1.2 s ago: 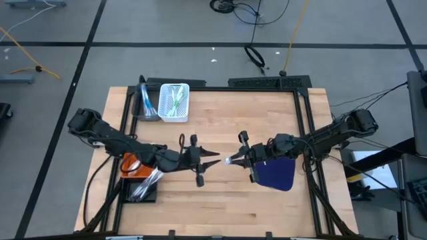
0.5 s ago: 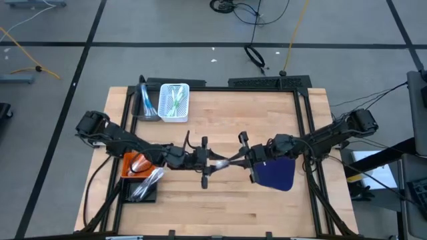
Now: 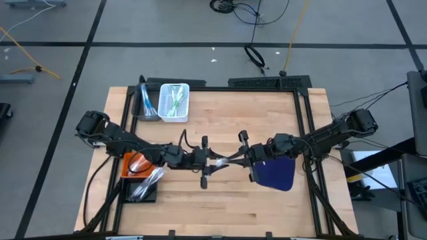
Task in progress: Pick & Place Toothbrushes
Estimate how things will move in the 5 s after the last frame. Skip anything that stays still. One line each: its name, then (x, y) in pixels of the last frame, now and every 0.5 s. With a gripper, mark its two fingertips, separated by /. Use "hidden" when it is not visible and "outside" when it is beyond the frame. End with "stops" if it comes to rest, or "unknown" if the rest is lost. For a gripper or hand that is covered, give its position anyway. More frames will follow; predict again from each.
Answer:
plastic-wrapped toothbrush: (223, 161) (215, 163) (207, 164) (199, 166) (181, 172) (163, 178) (148, 183) (147, 185) (147, 188) stops
robot's left gripper: (229, 159)/(229, 166) (231, 162)/(231, 162) (228, 163)/(228, 163) (204, 168)/(204, 168) (168, 181)/(168, 181) (149, 187)/(149, 187) (140, 189)/(140, 189) (137, 190)/(138, 190) (136, 185)/(138, 189) (150, 169)/(151, 173) (154, 146)/(155, 151)
robot's right gripper: (226, 160)/(225, 160) (226, 160)/(226, 160) (226, 163)/(225, 158) (226, 165)/(224, 156) (226, 165)/(224, 156) (226, 165)/(224, 157) (226, 165)/(224, 157) (226, 165)/(224, 157) (226, 165)/(224, 157) (226, 165)/(224, 156) (234, 152)/(234, 144)

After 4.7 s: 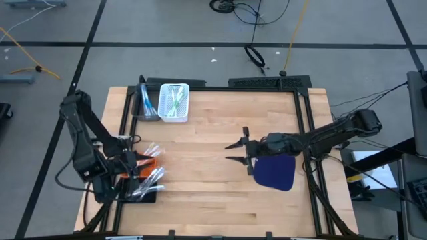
robot's left gripper: (154, 159)/(155, 163) (151, 138)/(153, 142) (153, 138)/(155, 142) (167, 132)/(168, 136) (169, 126)/(170, 129) stops
robot's right gripper: (225, 157)/(225, 149) (243, 140)/(243, 133) (259, 131)/(259, 124) (259, 130)/(259, 124) (261, 130)/(261, 124) (261, 133)/(262, 128) (261, 134)/(262, 129) (264, 147)/(263, 141) (270, 157)/(267, 150) stops

